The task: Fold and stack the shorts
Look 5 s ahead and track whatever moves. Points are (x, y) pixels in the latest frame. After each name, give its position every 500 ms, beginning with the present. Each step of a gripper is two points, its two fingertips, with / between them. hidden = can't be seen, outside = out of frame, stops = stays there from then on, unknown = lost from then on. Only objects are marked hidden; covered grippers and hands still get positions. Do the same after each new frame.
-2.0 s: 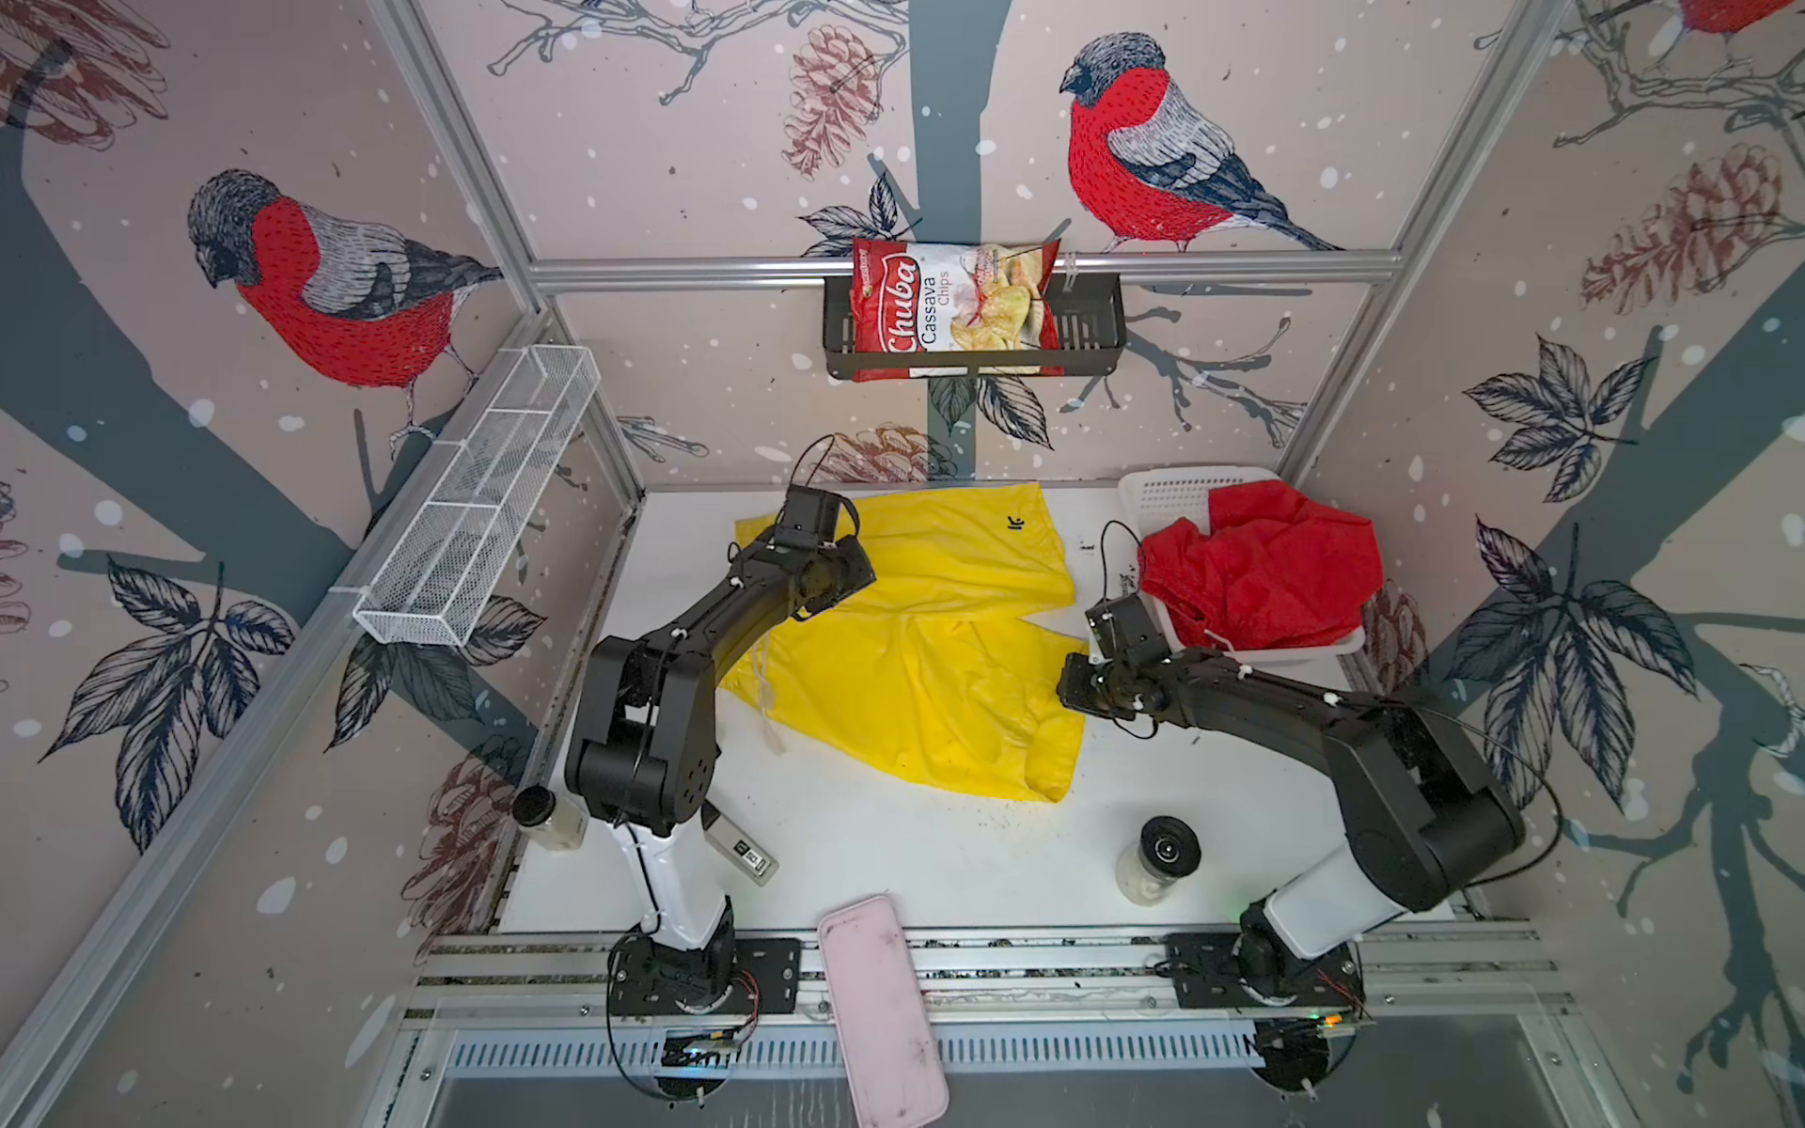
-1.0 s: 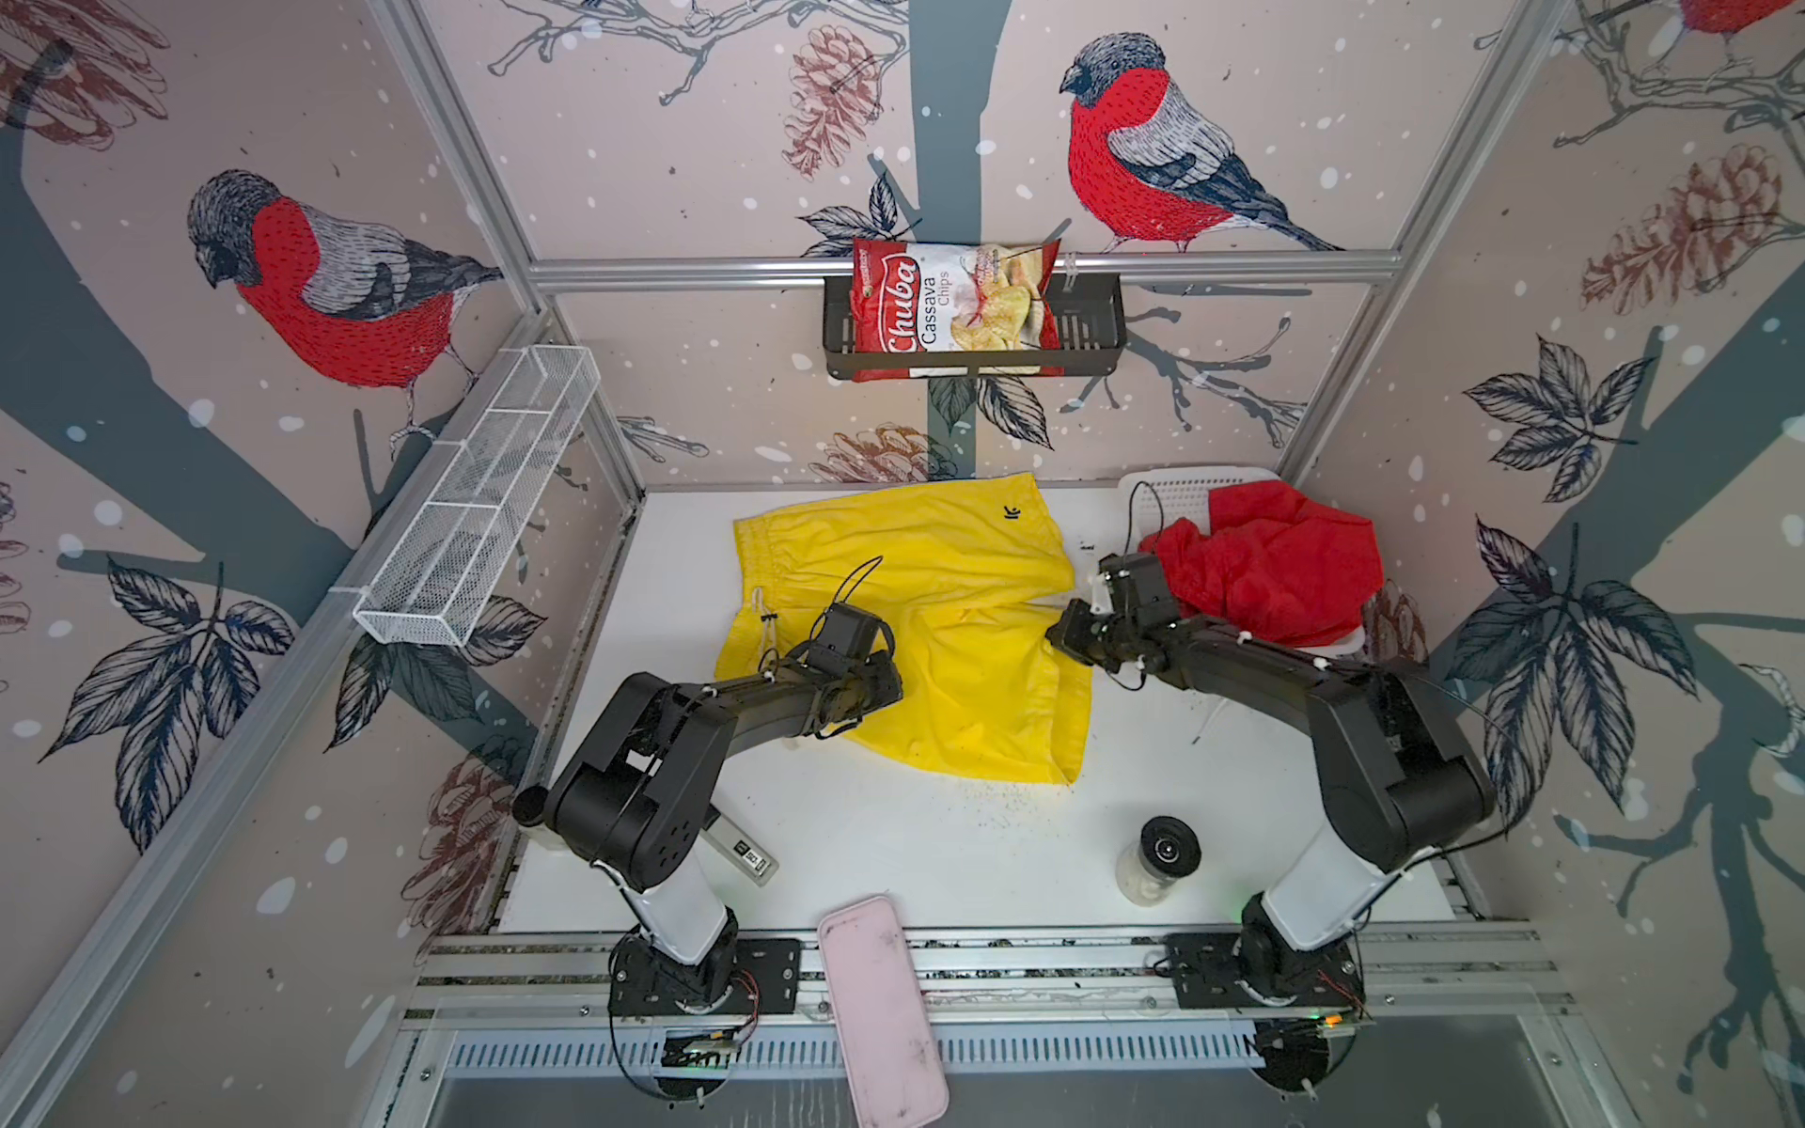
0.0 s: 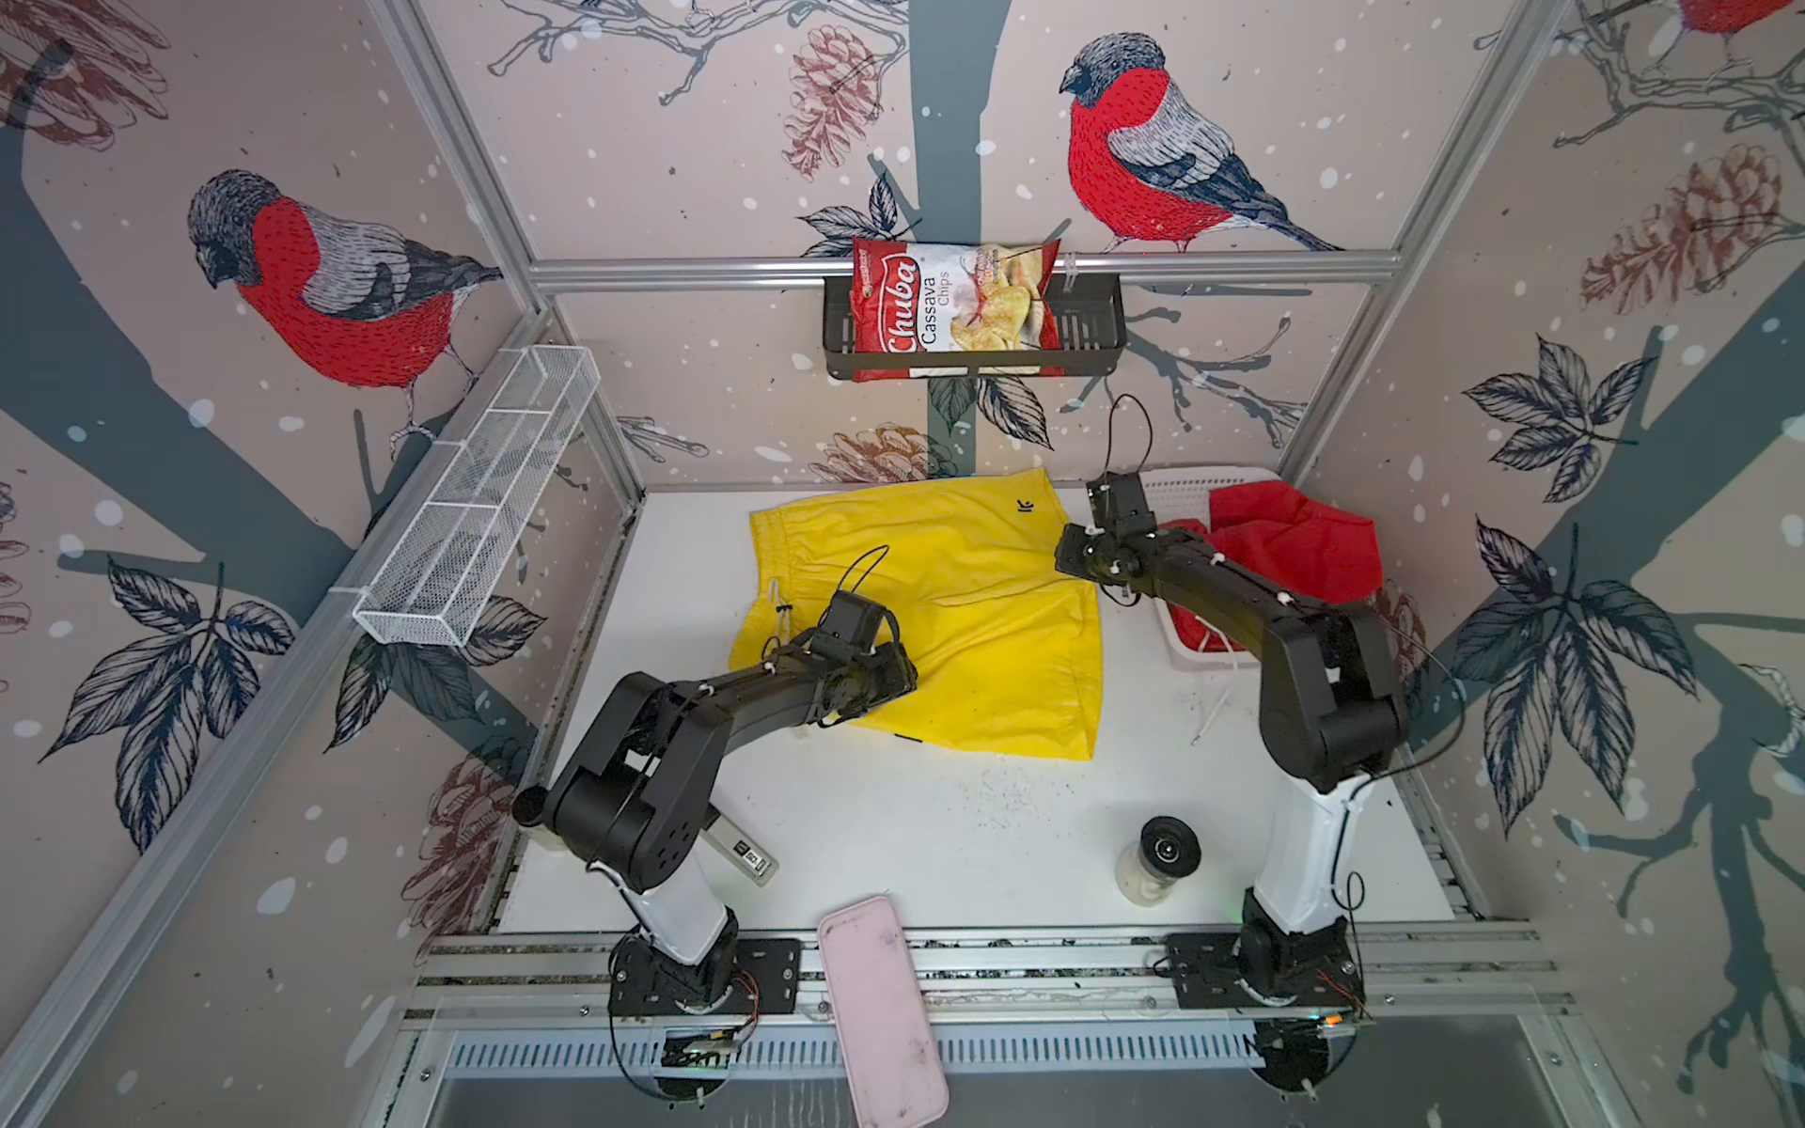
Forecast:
yellow shorts: (931, 609) (939, 609) (936, 606) (936, 604) (944, 599) (953, 606) (965, 598) (970, 595) (975, 602) stops
robot's left gripper: (882, 686)/(916, 672) (804, 665)/(839, 645) (735, 693)/(771, 661) (741, 684)/(764, 666) (760, 673)/(762, 672) (756, 721)/(792, 699) (790, 672)/(796, 669) (789, 659)/(793, 657) (790, 700)/(794, 699) (770, 689)/(808, 671) (775, 710)/(805, 692)
robot's right gripper: (1057, 550)/(1081, 557) (1063, 634)/(1100, 635) (1055, 744)/(1096, 745) (1074, 739)/(1076, 739) (1107, 720)/(1109, 721) (1115, 722)/(1117, 723) (1118, 723)/(1119, 724) (1149, 698)/(1150, 699) (1147, 721)/(1149, 722) stops

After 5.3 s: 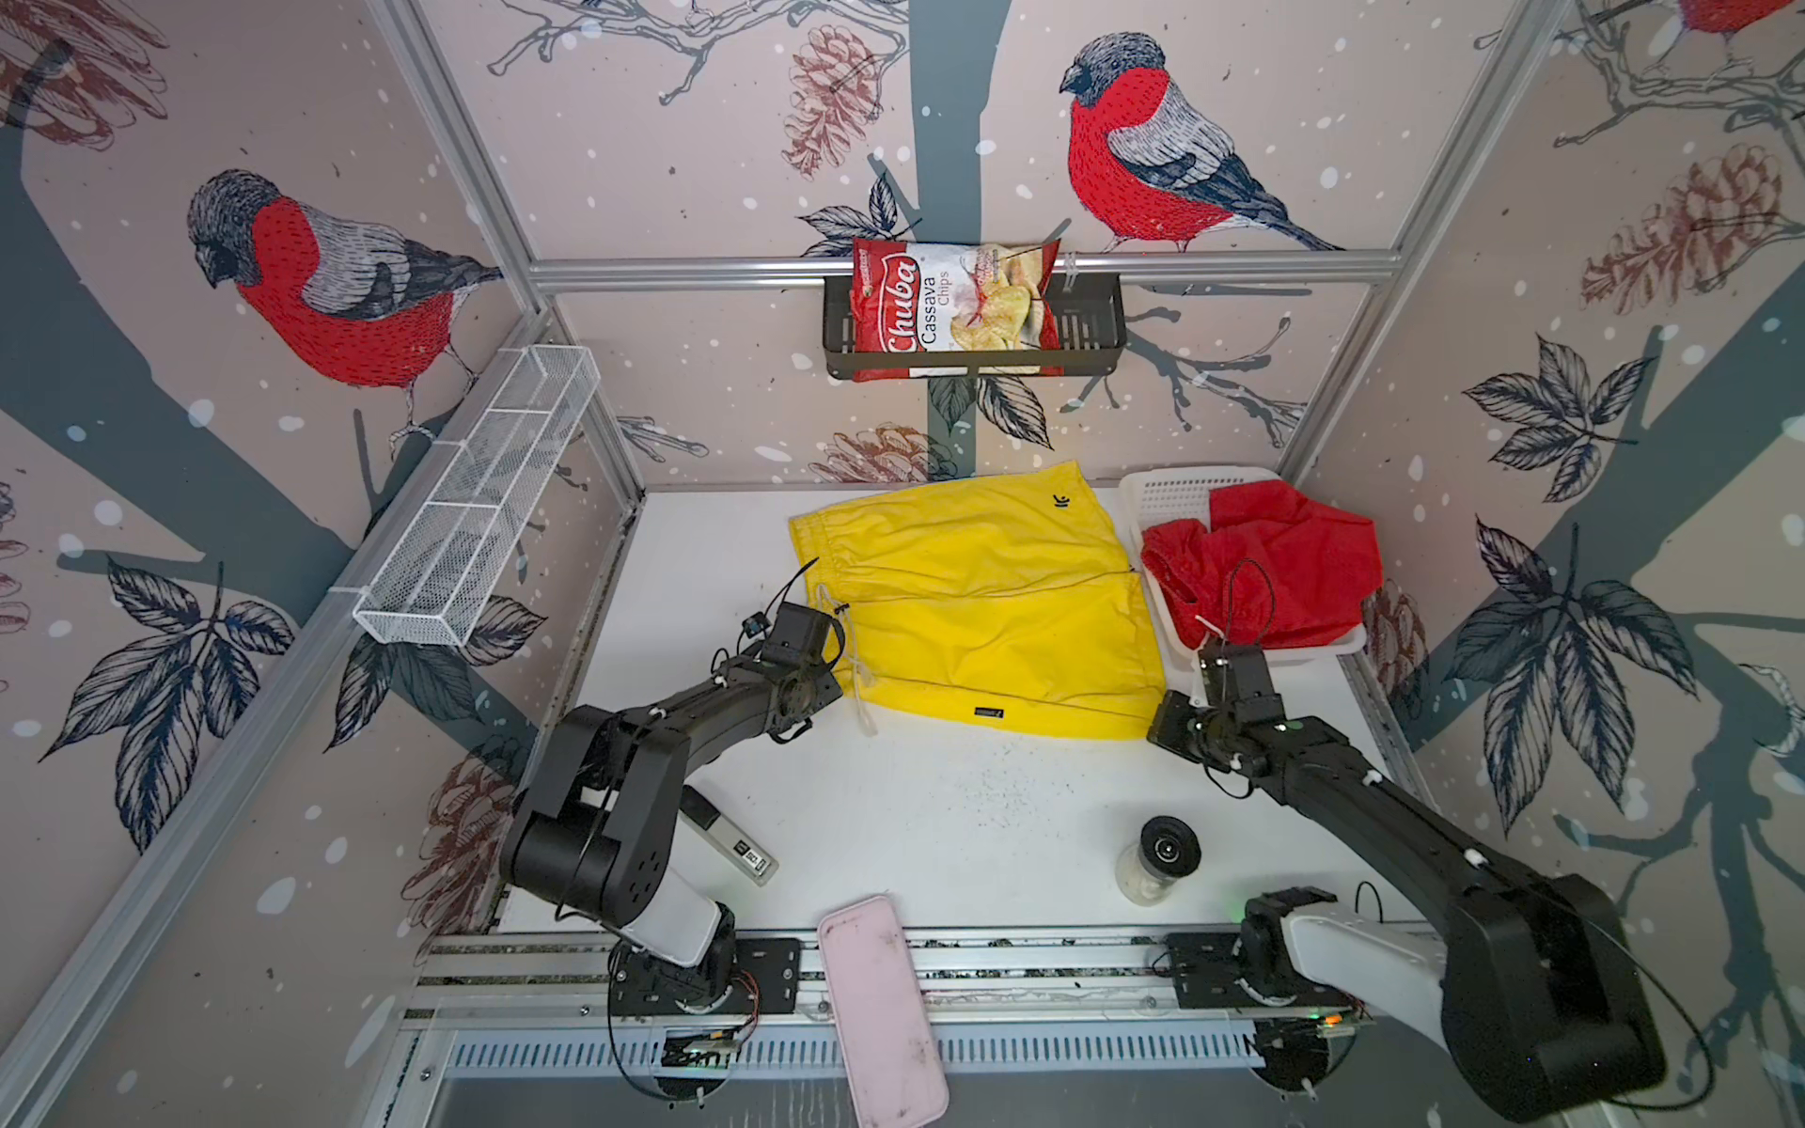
yellow shorts: (984, 601) (988, 600) (990, 598) (992, 596) (994, 591) (991, 590) (967, 600) (957, 612) (944, 607) (918, 589) (912, 583)
robot's left gripper: (790, 703)/(822, 683) (791, 686)/(817, 668) (800, 692)/(827, 673) (794, 691)/(828, 666) (824, 659)/(831, 654) (822, 676)/(824, 674) (789, 670)/(792, 668) (749, 652)/(752, 650) (746, 624)/(748, 622) (729, 581)/(732, 579) (736, 615)/(739, 613)
robot's right gripper: (1157, 723)/(1158, 724) (1155, 728)/(1156, 728) (1153, 722)/(1154, 723) (1152, 727)/(1153, 728) (1150, 724)/(1151, 724) (1163, 709)/(1164, 709) (1170, 683)/(1172, 684) (1173, 609)/(1174, 610) (1117, 534)/(1118, 534) (1044, 489)/(1046, 489) (1029, 549)/(1030, 549)

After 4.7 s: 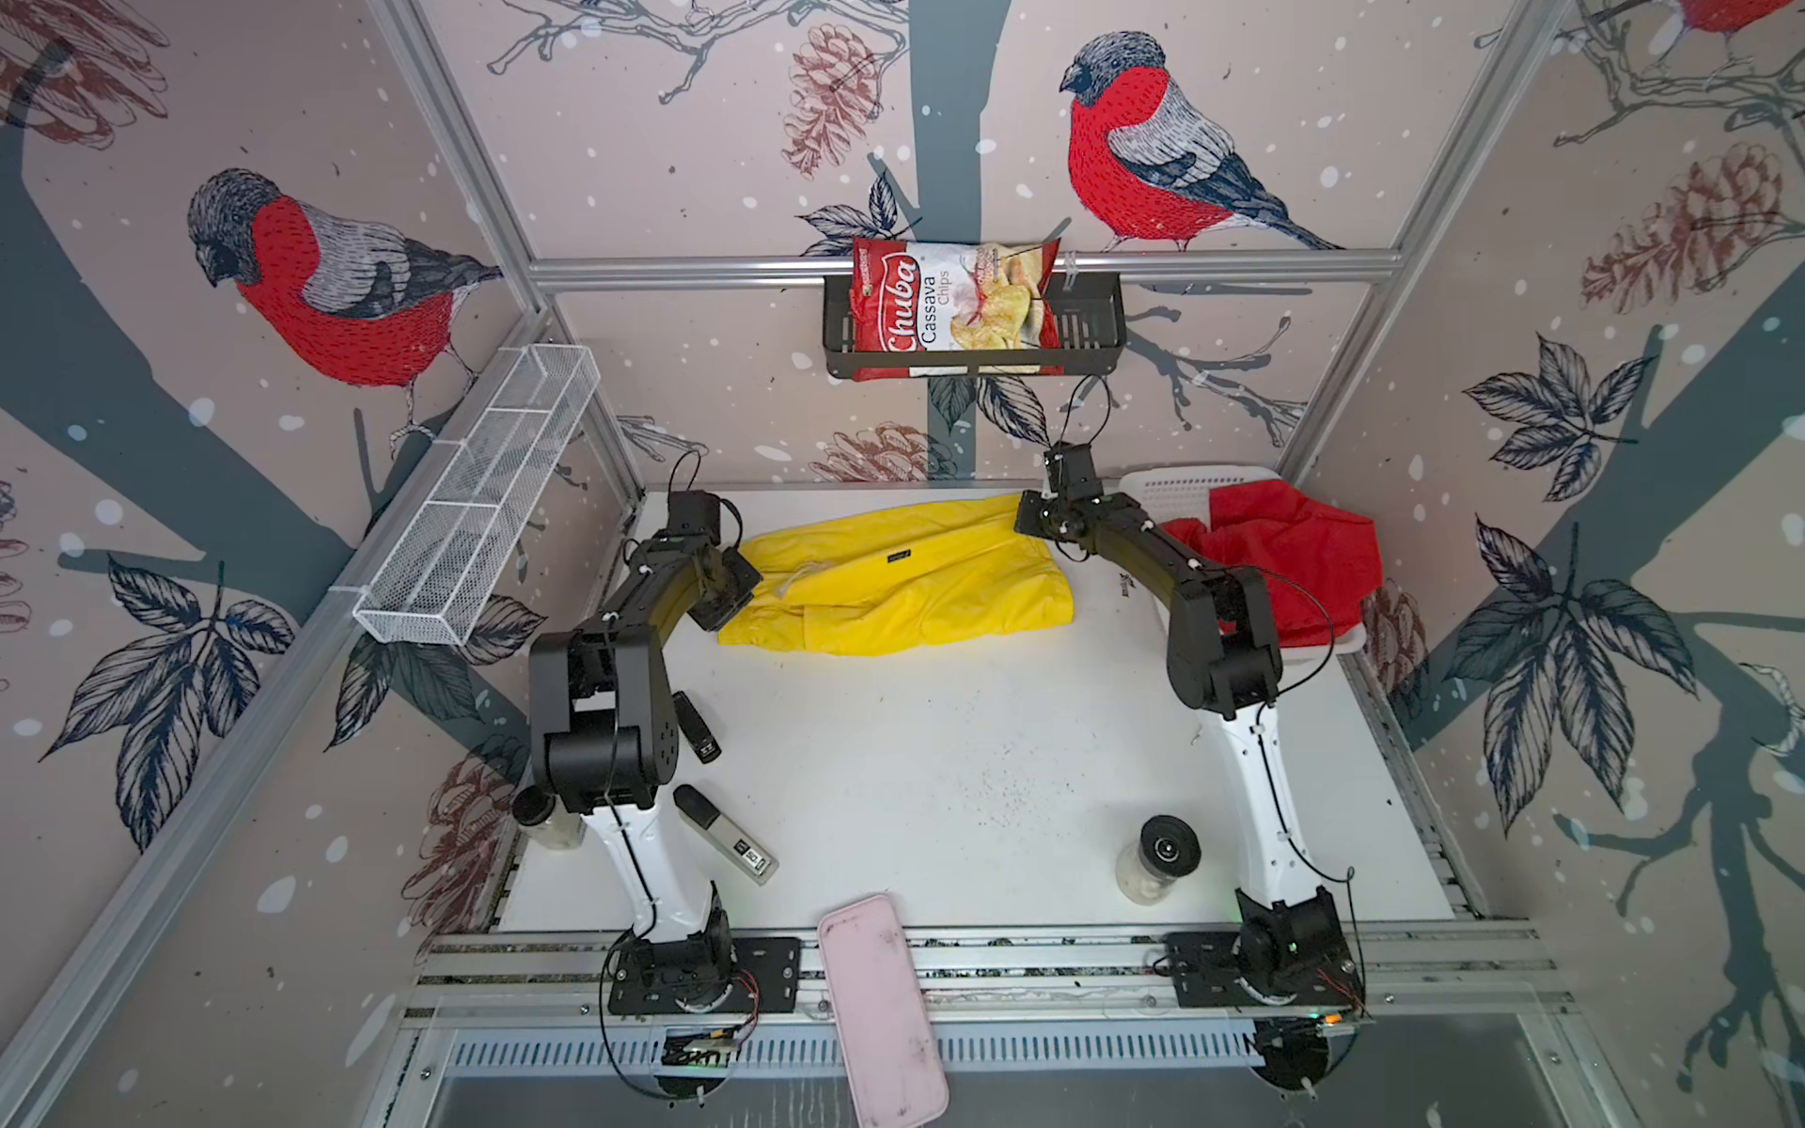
yellow shorts: (902, 581) (920, 586) (938, 590) (956, 595) (956, 594) (956, 593) (957, 592) (959, 592) (967, 606) (977, 623) (997, 665)
robot's left gripper: (737, 601)/(738, 599) (744, 626)/(747, 624) (758, 624)/(761, 622) (772, 566)/(775, 565) (769, 552)/(796, 532) (760, 566)/(788, 547) (760, 636)/(792, 614) (776, 617)/(800, 595) (787, 587)/(790, 585) (787, 616)/(789, 614) (815, 715)/(837, 698)
robot's right gripper: (1030, 515)/(1031, 515) (1045, 582)/(1046, 582) (1101, 604)/(1103, 605) (1122, 515)/(1123, 516) (1100, 521)/(1107, 523) (1072, 526)/(1108, 534) (1100, 655)/(1140, 669) (1091, 659)/(1095, 660) (1111, 710)/(1112, 710) (1123, 670)/(1152, 679) (979, 631)/(1013, 632)

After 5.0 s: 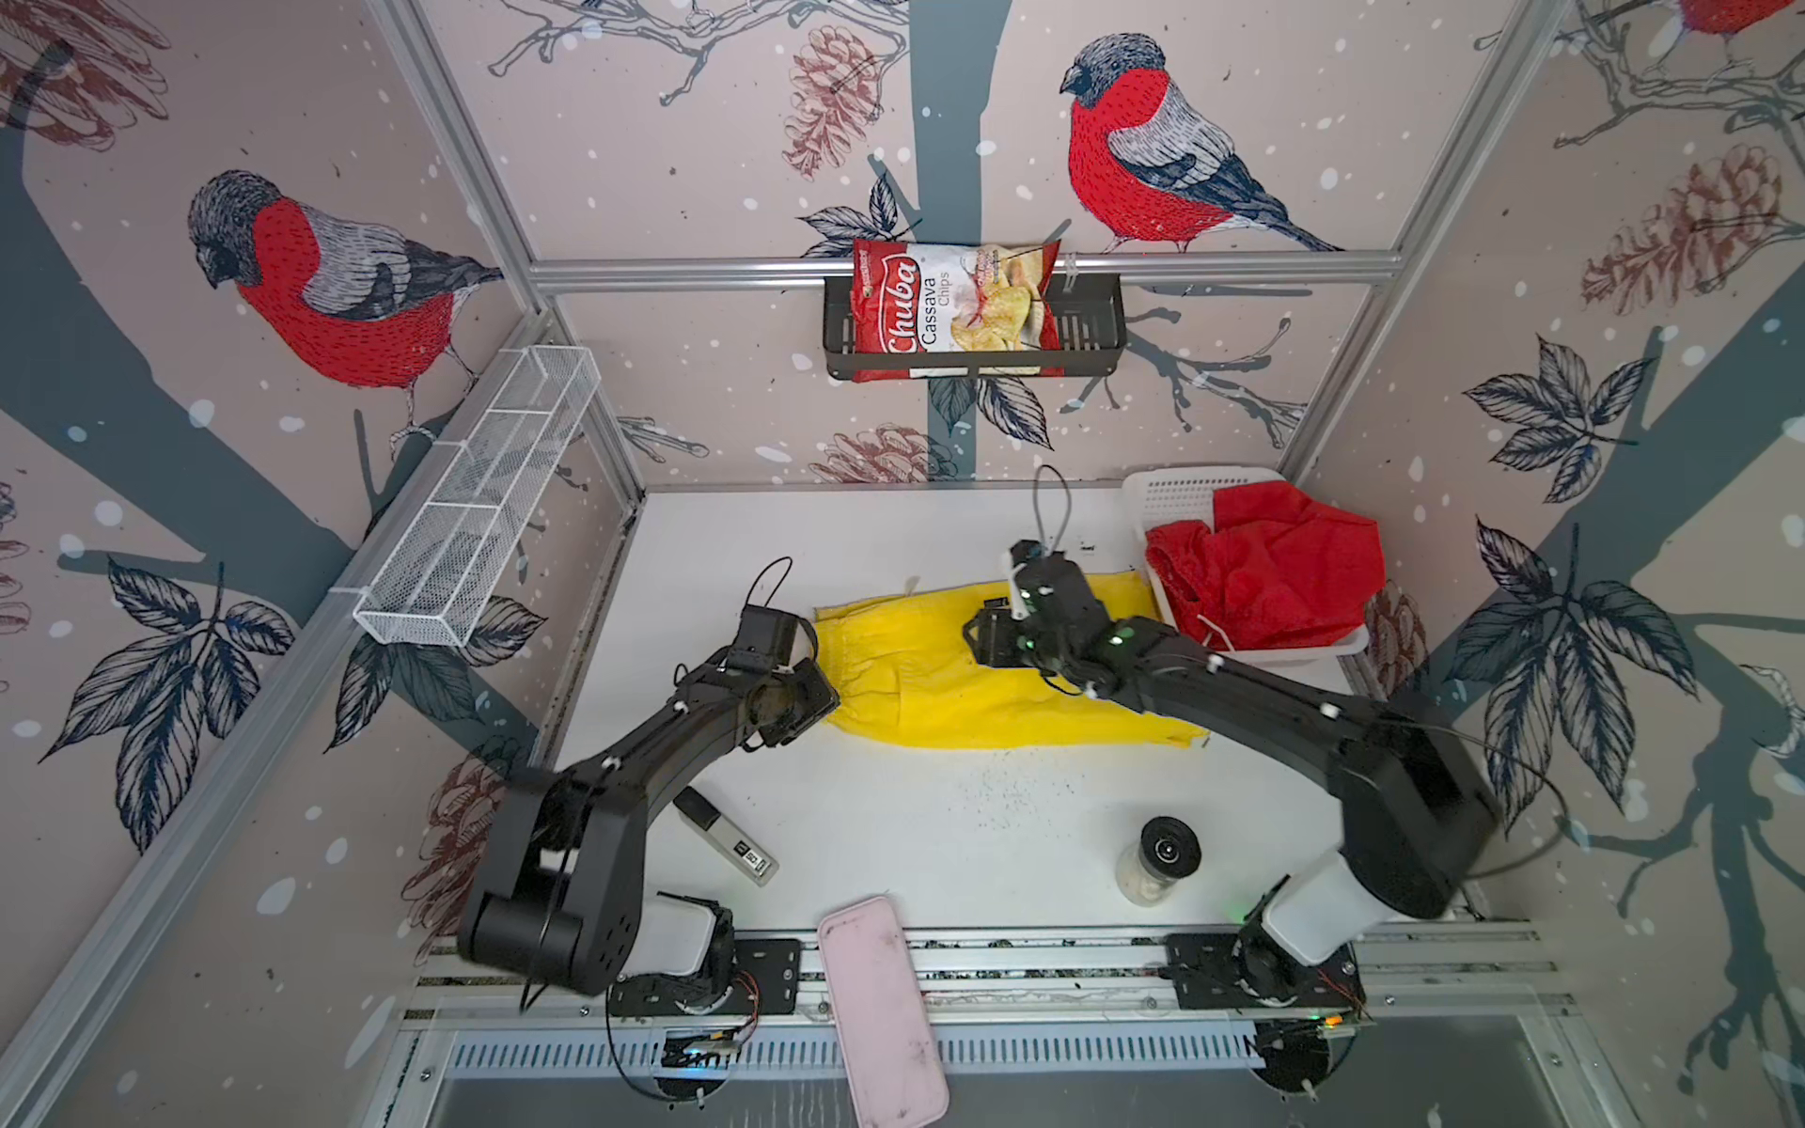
yellow shorts: (998, 668) (990, 665) (989, 660) (1009, 654) (1004, 653) (1004, 654) (1002, 664) (995, 669) (951, 664) (913, 664) (895, 669)
robot's left gripper: (810, 714)/(836, 695) (743, 701)/(772, 676) (755, 694)/(779, 674) (729, 680)/(749, 654) (728, 690)/(757, 653) (752, 711)/(785, 662) (798, 708)/(837, 662) (827, 694)/(836, 681) (772, 646)/(776, 639) (759, 659)/(765, 653) (738, 649)/(744, 644)
robot's right gripper: (964, 628)/(1000, 628) (854, 622)/(855, 622) (852, 623)/(858, 622) (801, 682)/(852, 642) (802, 726)/(850, 688) (842, 716)/(847, 713) (846, 729)/(851, 726) (830, 727)/(835, 724) (877, 695)/(915, 678) (1030, 691)/(1032, 692) (961, 648)/(964, 648)

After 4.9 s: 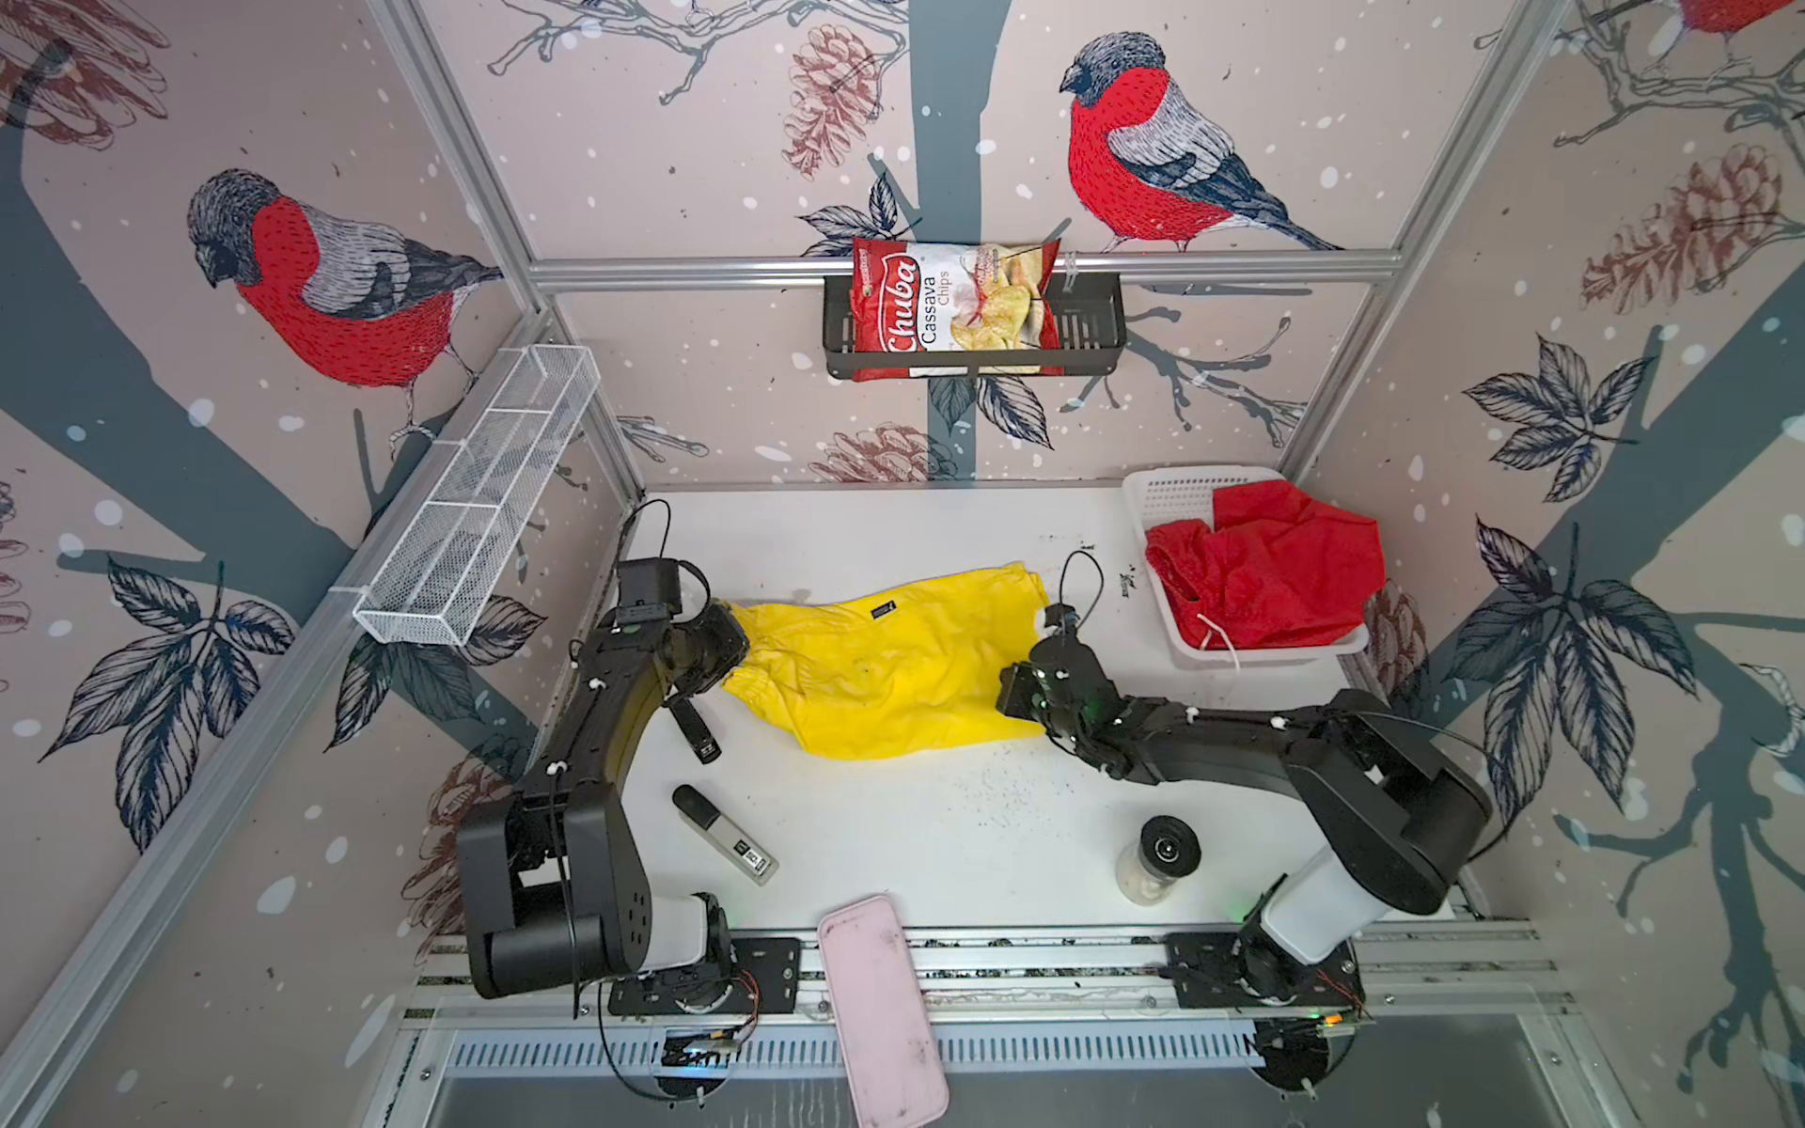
robot's left gripper: (740, 650)/(746, 645) (741, 639)/(747, 633) (757, 614)/(764, 609) (753, 610)/(760, 605) (746, 598)/(753, 593) (740, 592)/(747, 587) (744, 597)/(752, 593) (766, 572)/(773, 568) (767, 569)/(775, 566) (761, 573)/(769, 569) (776, 572)/(784, 569)
robot's right gripper: (1001, 673)/(1003, 673) (893, 718)/(895, 718) (884, 663)/(886, 663) (844, 686)/(847, 686) (859, 656)/(862, 656) (870, 714)/(871, 714) (855, 692)/(855, 692) (825, 683)/(825, 683) (887, 672)/(887, 672) (1016, 709)/(1016, 709) (1007, 728)/(1008, 728)

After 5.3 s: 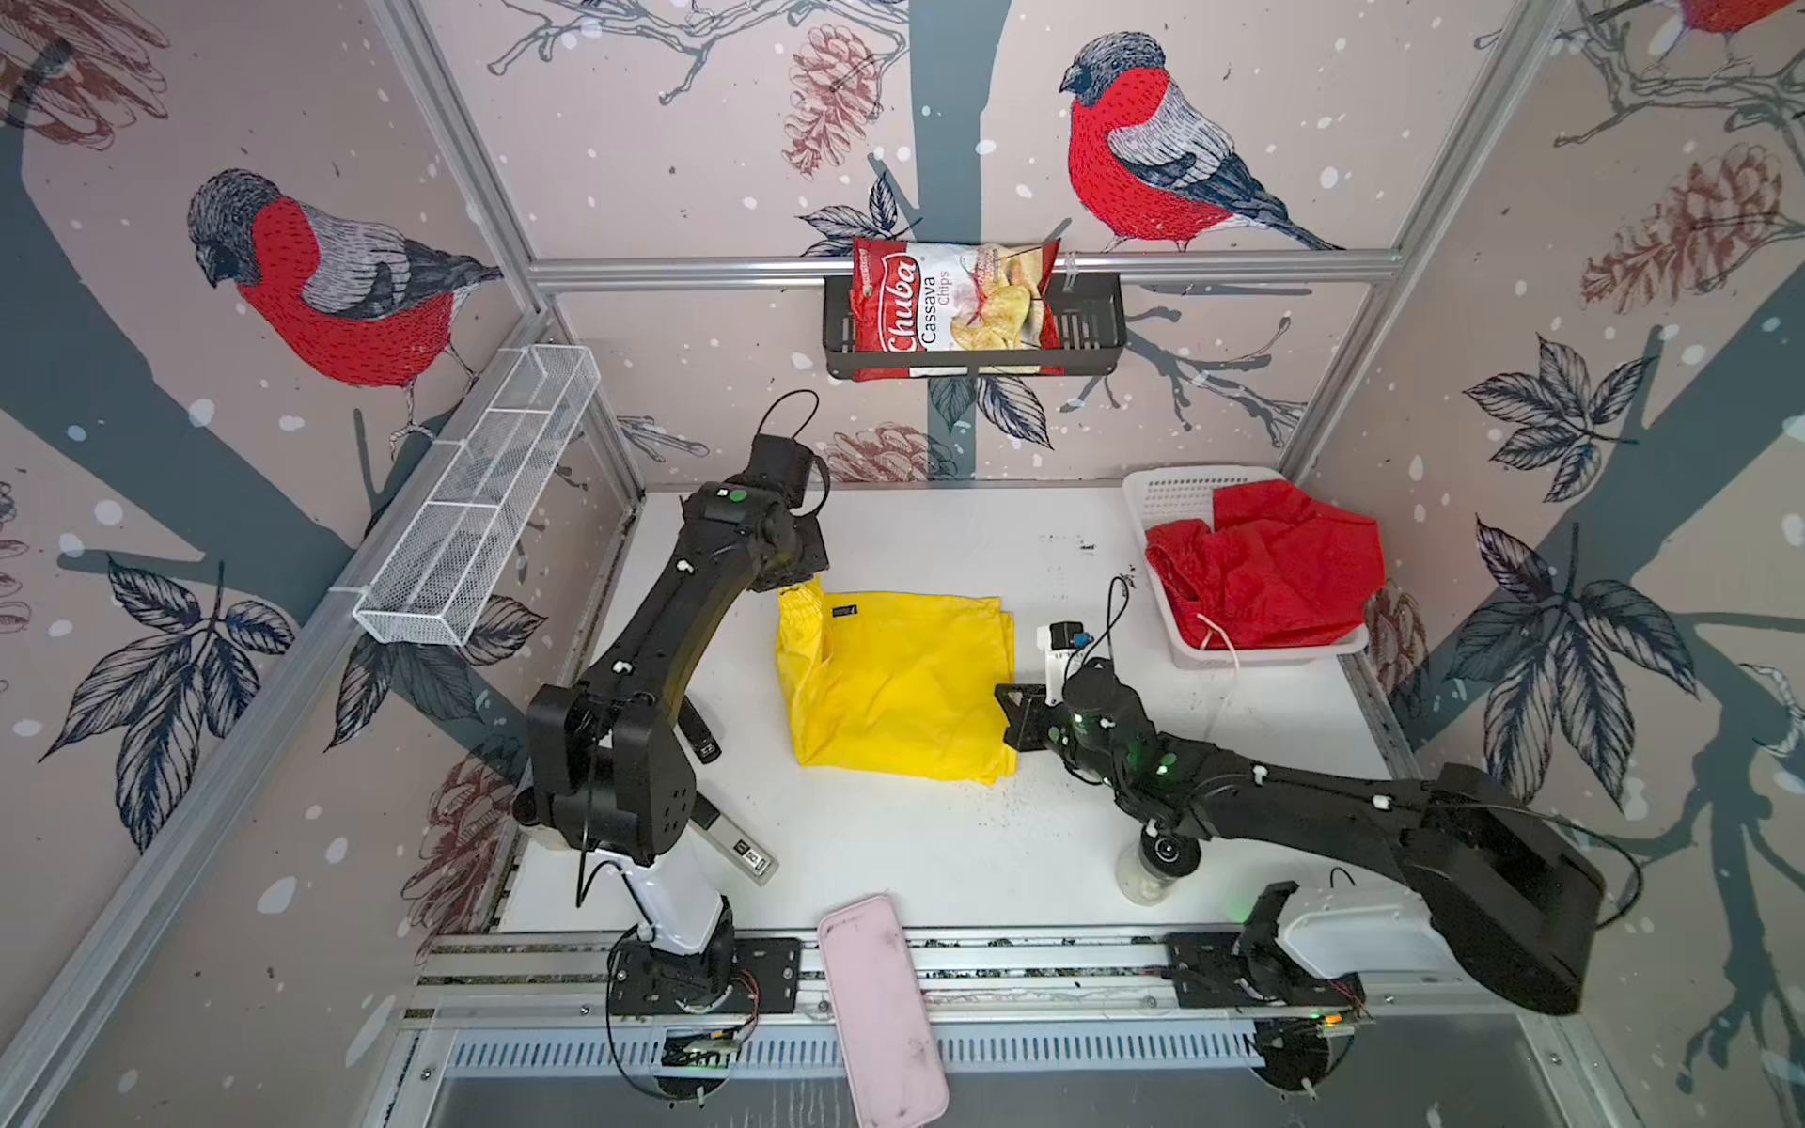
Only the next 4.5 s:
robot's left gripper: (790, 569)/(799, 567) (821, 582)/(830, 581) (884, 614)/(892, 615) (935, 629)/(942, 632) (935, 650)/(966, 663) (953, 625)/(993, 635) (815, 664)/(853, 661) (805, 726)/(843, 715) stops
robot's right gripper: (998, 689)/(998, 689) (1002, 760)/(1002, 760) (990, 764)/(990, 764) (986, 767)/(986, 767) (985, 764)/(986, 764) (1033, 770)/(1034, 770) (970, 665)/(1012, 672) (962, 693)/(979, 694) (958, 686)/(974, 687) (972, 682)/(979, 682)

